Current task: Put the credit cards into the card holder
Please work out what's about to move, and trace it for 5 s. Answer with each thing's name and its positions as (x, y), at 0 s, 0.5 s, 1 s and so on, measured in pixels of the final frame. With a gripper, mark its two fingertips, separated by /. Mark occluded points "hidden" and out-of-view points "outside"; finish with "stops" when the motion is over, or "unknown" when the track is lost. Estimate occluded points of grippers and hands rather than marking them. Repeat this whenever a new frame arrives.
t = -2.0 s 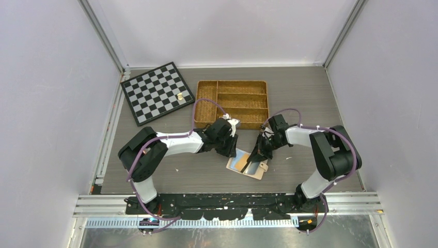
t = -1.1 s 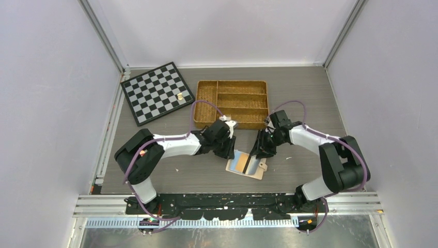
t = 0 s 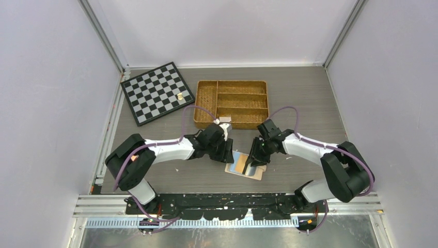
tan card holder with clear sleeves: (245, 165) (245, 165) (243, 164) (241, 161) (241, 159) (241, 159) (242, 159) (242, 158) (241, 158) (235, 156) (236, 156)
orange card with black stripe: (243, 164) (241, 163) (238, 162) (235, 160) (234, 160) (234, 160) (234, 159) (235, 159) (236, 158) (234, 153) (234, 151)
robot's left gripper: (226, 159)/(234, 161) (227, 161)/(233, 162) (227, 161)/(232, 163) (226, 162)/(231, 163) (223, 162)/(229, 163) (222, 161)/(230, 162) (225, 161)/(231, 162) (225, 161)/(231, 161) (228, 160)/(233, 159) (232, 154)/(237, 154) (236, 152)/(240, 152)
robot's right gripper: (246, 163)/(251, 165) (243, 161)/(247, 163) (240, 160)/(245, 162) (233, 153)/(238, 155) (232, 148)/(242, 151) (247, 151)/(260, 153) (251, 160)/(254, 161) (252, 162)/(253, 162) (252, 162)/(252, 162) (245, 161)/(245, 161) (243, 160)/(246, 161)

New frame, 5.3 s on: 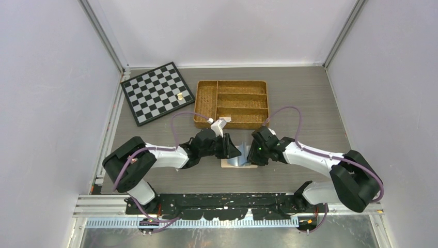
robot's left gripper: (237, 153)/(241, 153) (229, 151)/(235, 152) (225, 149)/(234, 151) (200, 131)/(212, 129) (188, 123)/(200, 119) (188, 118)/(198, 116) stops
robot's right gripper: (247, 161)/(251, 162) (257, 157)/(266, 160) (252, 144)/(265, 146) (230, 122)/(242, 116) (215, 122)/(224, 114) (215, 125)/(222, 116) (216, 126)/(221, 121) (218, 125)/(220, 123) (219, 124)/(219, 124) (224, 123)/(225, 122) (229, 118)/(229, 118)

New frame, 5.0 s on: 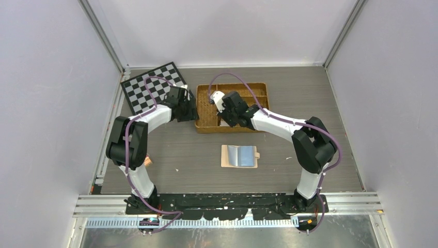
robot's right gripper: (228, 118)/(229, 118) (231, 114)/(231, 114) (231, 110)/(232, 110) (233, 102)/(234, 101) (231, 102)/(235, 98) (230, 107)/(240, 100) (236, 116)/(243, 111) (236, 121)/(241, 116) (237, 118)/(240, 115) (237, 115)/(237, 115) (245, 105)/(246, 105)

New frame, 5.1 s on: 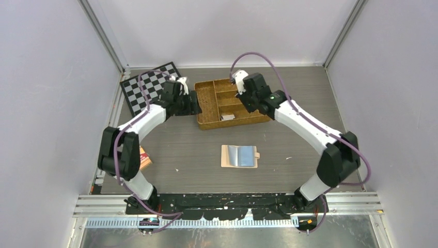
orange card with black stripe: hidden hidden (226, 151) (225, 160) (227, 157) (233, 156) stops
robot's left gripper: (189, 112)/(201, 111) (210, 118)/(218, 121) (220, 147)/(221, 151) (223, 161)/(223, 161) (223, 157)/(224, 157) (232, 157)/(233, 157) stops
robot's right gripper: (247, 103)/(247, 103) (240, 126)/(240, 125) (234, 147)/(234, 147) (235, 152)/(235, 152) (246, 143)/(254, 142) (250, 156)/(257, 158) (251, 158)/(257, 160) (251, 158)/(255, 160) (252, 159)/(256, 160) (250, 159)/(253, 160) (251, 159)/(252, 159)

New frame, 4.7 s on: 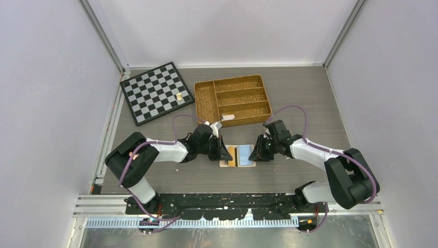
orange card with black stripe: (233, 157) (233, 157) (233, 157) (234, 157) (234, 156) (234, 156) (235, 156) (239, 155) (241, 155) stops
robot's left gripper: (231, 158)/(232, 158) (231, 159)/(232, 159) (232, 159)/(232, 159) (231, 158)/(232, 158) (231, 157)/(231, 156) (232, 157)/(232, 157) (234, 157)/(234, 157) (238, 157)/(238, 157) (235, 156)/(240, 155) (233, 156)/(238, 155) (238, 155)/(243, 155)

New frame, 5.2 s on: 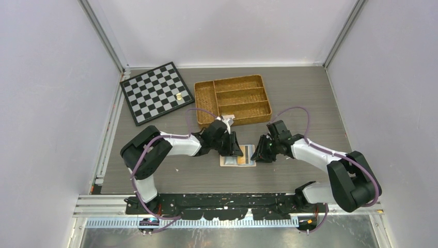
robot's left gripper: (238, 155)/(243, 155) (241, 157)/(246, 157) (242, 159)/(247, 159) (245, 159)/(250, 159) (239, 157)/(249, 158) (228, 157)/(239, 158) (228, 160)/(234, 160) stops
robot's right gripper: (252, 159)/(256, 160) (253, 158)/(258, 160) (256, 156)/(259, 157) (257, 159)/(259, 160) (257, 156)/(263, 159) (257, 158)/(261, 160) (256, 159)/(260, 160) (257, 160)/(260, 161) (256, 160)/(258, 161) (252, 159)/(254, 160) (244, 158)/(247, 159)

